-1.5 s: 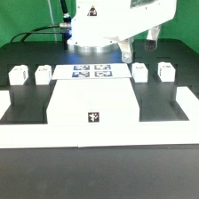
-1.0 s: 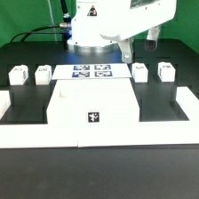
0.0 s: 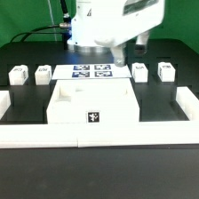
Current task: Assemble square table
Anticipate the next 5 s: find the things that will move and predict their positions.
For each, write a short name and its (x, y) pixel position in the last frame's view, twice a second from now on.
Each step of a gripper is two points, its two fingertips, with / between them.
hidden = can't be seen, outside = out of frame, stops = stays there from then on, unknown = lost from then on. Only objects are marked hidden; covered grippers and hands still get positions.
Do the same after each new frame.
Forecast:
white square tabletop: (94, 99) (94, 99) (94, 99) (96, 100) (106, 102) (122, 104) (139, 106) (146, 107) stops
robot gripper: (120, 66)/(140, 53) (108, 76)/(120, 63) (97, 87)/(100, 73) (91, 90)/(91, 80) (98, 90)/(98, 85) (115, 93)/(114, 87) (132, 96)/(131, 90) (141, 92)/(143, 84) (144, 83)/(150, 73) (147, 74)/(157, 62) (150, 68)/(170, 57)

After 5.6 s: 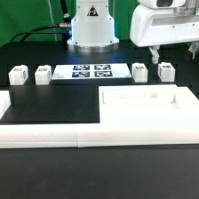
white table leg with tags: (166, 72) (166, 72) (166, 72) (166, 72) (168, 71) (170, 71) (170, 66) (170, 43) (170, 19) (167, 20) (176, 37)
robot gripper: (156, 63)/(187, 60) (155, 64)/(186, 61) (154, 65)/(185, 63) (154, 67)/(184, 66) (158, 72)/(182, 72) (162, 73)/(178, 72) (162, 68)/(179, 67) (161, 43)/(179, 42) (160, 18)/(179, 16) (156, 17)/(178, 16) (163, 33)/(187, 31)

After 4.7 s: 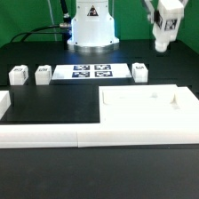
white table leg with tags: (167, 23) (182, 47) (184, 60) (186, 74) (188, 87) (187, 90) (186, 93) (186, 95) stops
robot gripper: (156, 19)/(178, 18) (168, 43)/(193, 40) (171, 56)/(195, 53) (174, 69)/(197, 66) (177, 81)/(197, 79) (175, 85)/(197, 82) (174, 89)/(197, 85) (169, 91)/(197, 87) (165, 93)/(197, 87) (162, 87)/(197, 81) (164, 88)/(197, 80)

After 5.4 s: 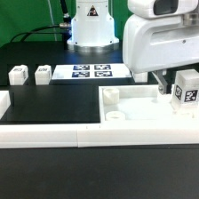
robot gripper: (169, 93)/(197, 83) (169, 90)/(197, 86) (170, 88)/(197, 89) (169, 87)/(197, 92) (169, 86)/(197, 94) (168, 86)/(197, 95) (169, 90)/(197, 86) (171, 89)/(197, 89) (173, 87)/(195, 93) (173, 85)/(196, 97) (166, 89)/(197, 94)

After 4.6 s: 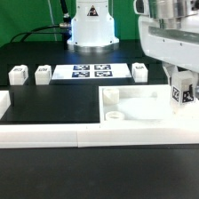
white table leg with tags: (183, 95) (184, 95) (185, 95) (187, 95) (186, 95) (184, 95) stops
robot gripper: (173, 85)/(197, 98) (164, 90)/(197, 92) (170, 91)/(197, 91) (176, 91)/(197, 90) (172, 89)/(196, 95) (171, 89)/(190, 97) (165, 88)/(197, 98) (163, 90)/(197, 92) (167, 89)/(197, 92) (171, 87)/(194, 94) (174, 87)/(194, 96)

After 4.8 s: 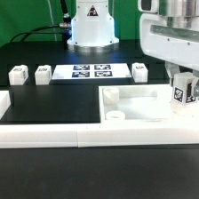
robot gripper: (174, 86)/(193, 95) (173, 87)/(196, 97) (171, 88)/(197, 99) (167, 91)/(197, 96) (168, 92)/(197, 95) (174, 91)/(192, 98) (176, 91)/(192, 99) (170, 92)/(197, 99) (167, 95)/(197, 98) (170, 96)/(197, 96) (171, 93)/(194, 99)

